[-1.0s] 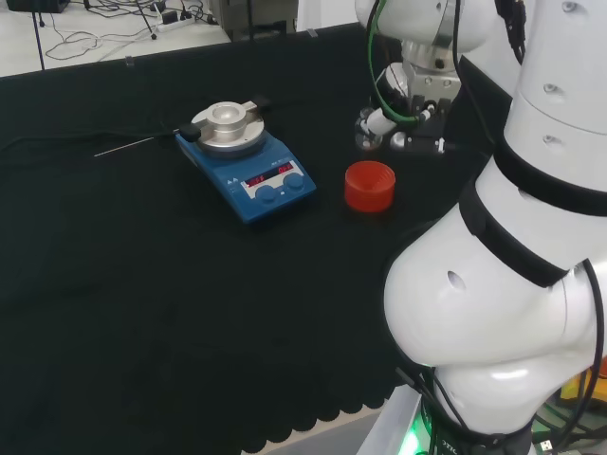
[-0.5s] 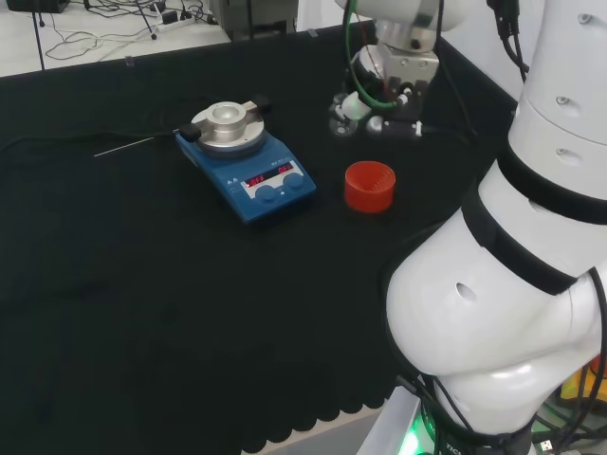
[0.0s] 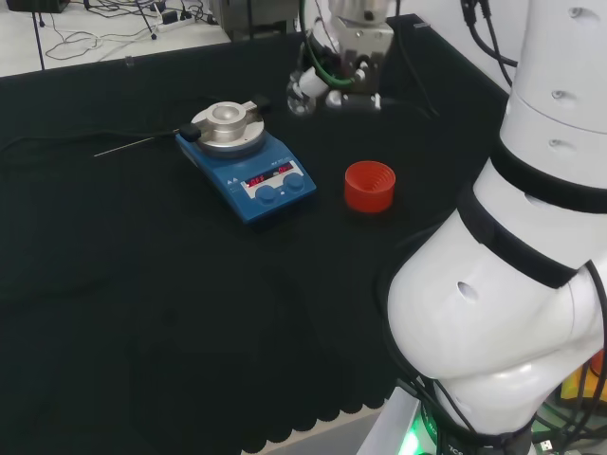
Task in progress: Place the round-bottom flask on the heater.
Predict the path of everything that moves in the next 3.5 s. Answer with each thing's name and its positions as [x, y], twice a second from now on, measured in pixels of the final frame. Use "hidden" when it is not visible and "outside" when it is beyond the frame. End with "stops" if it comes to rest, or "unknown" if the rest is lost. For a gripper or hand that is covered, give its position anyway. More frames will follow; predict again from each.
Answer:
round-bottom glass flask: [301, 95] [262, 62] [234, 75] [215, 93] [216, 96] [220, 98] [224, 101] [227, 103]
robot's hand: [308, 89] [267, 55] [238, 66] [218, 86] [219, 89] [234, 88] [239, 91] [238, 92]

